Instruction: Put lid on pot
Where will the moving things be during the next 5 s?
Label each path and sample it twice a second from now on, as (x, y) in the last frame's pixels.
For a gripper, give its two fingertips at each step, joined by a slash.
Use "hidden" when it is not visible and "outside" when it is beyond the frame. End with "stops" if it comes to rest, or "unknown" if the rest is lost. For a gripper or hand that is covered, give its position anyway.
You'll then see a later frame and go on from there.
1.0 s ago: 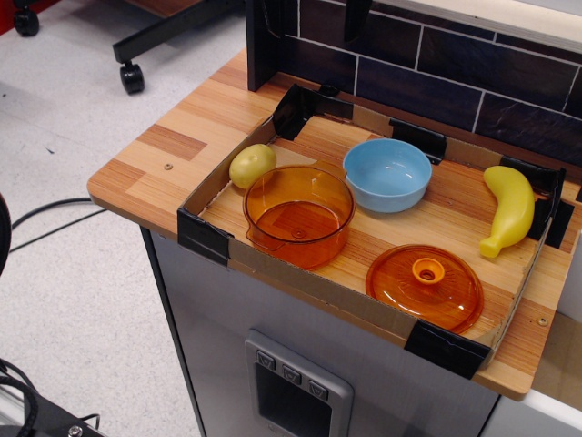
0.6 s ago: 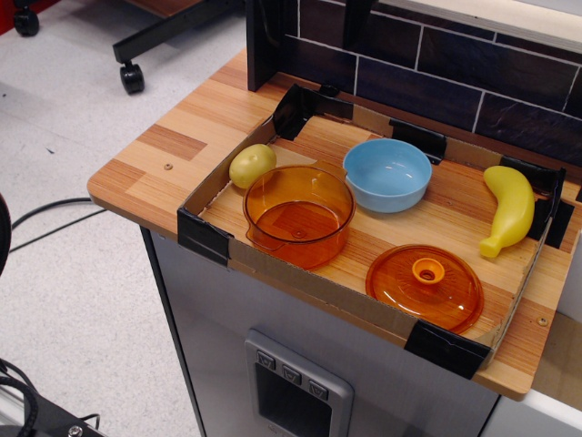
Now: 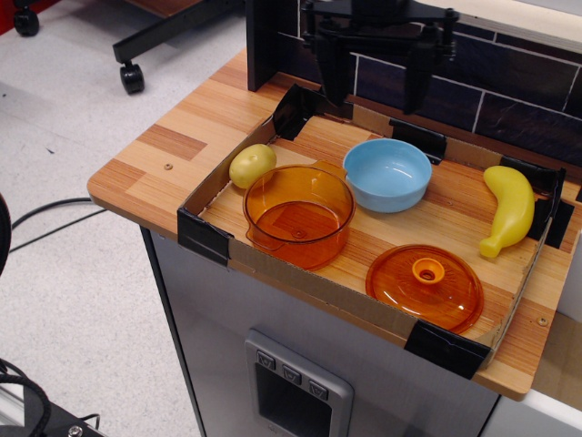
transparent orange lid: (425, 287) (425, 287) (425, 287) (425, 287) (425, 287) (432, 266) (449, 232) (388, 173) (300, 138) (300, 203) (306, 216)
black robot gripper: (337, 105)/(411, 113) (360, 161)/(435, 175) (361, 235)/(435, 255) (383, 275)/(453, 300) (393, 278)/(451, 299) (411, 256)/(452, 267) (427, 218)/(470, 228) (367, 159)/(406, 166) (277, 124)/(310, 130) (276, 187)/(314, 195) (286, 202)/(316, 212)

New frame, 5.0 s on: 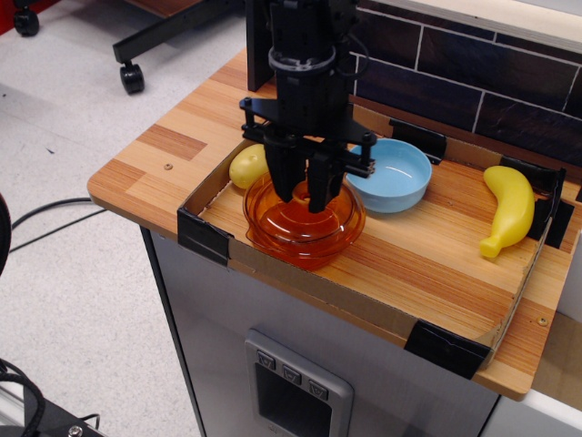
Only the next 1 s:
transparent orange lid: (306, 216) (305, 203) (305, 196)
black robot gripper: (286, 202)/(316, 212) (285, 191)/(314, 201) (286, 183)/(316, 193)

